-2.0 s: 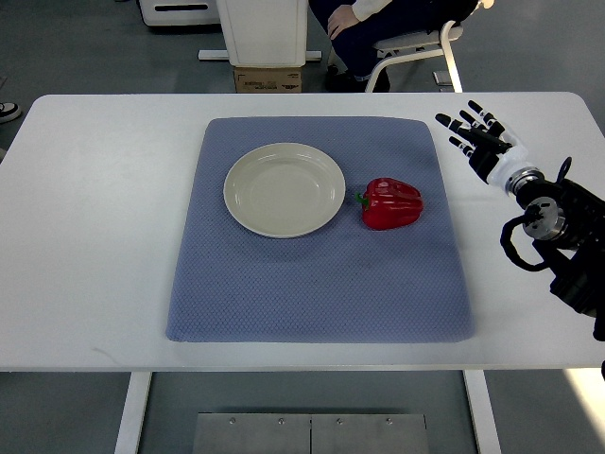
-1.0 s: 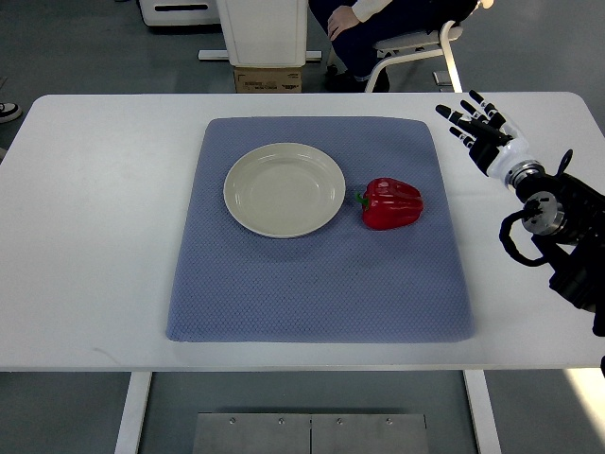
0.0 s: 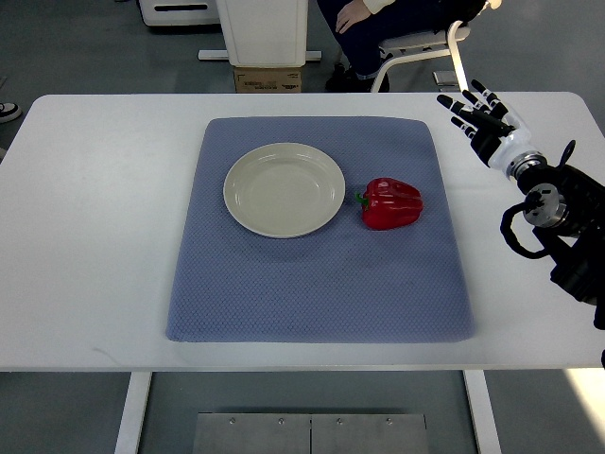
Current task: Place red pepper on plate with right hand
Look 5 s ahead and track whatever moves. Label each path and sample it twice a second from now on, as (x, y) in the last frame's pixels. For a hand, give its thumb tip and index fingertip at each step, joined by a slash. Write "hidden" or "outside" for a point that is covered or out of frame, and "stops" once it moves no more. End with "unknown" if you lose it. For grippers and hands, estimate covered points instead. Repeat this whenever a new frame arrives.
five-fingered robot hand: (439, 97)/(473, 81) (441, 89)/(477, 71) (436, 92)/(473, 67) (410, 127)/(431, 71) (394, 155)/(396, 77) (398, 182)/(378, 106) (401, 201)/(372, 128) (391, 214)/(356, 143) (392, 222)/(356, 153) (390, 227)/(357, 167) (385, 223)/(359, 180)

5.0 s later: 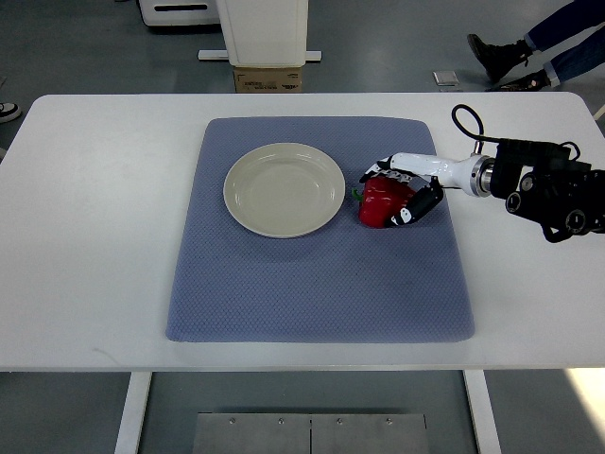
red bell pepper: (387, 201) (351, 190) (315, 178) (279, 167) (281, 177) (284, 187) (286, 198) (291, 200) stops
five-fingered robot hand: (386, 223)/(360, 181) (350, 212)/(323, 168) (314, 201)/(286, 156) (279, 189)/(250, 144) (281, 199)/(254, 154) (283, 209)/(258, 165) (285, 219)/(263, 175) (288, 225)/(260, 151) (268, 190)/(258, 112) (306, 154)/(313, 87) (344, 118)/(368, 63)

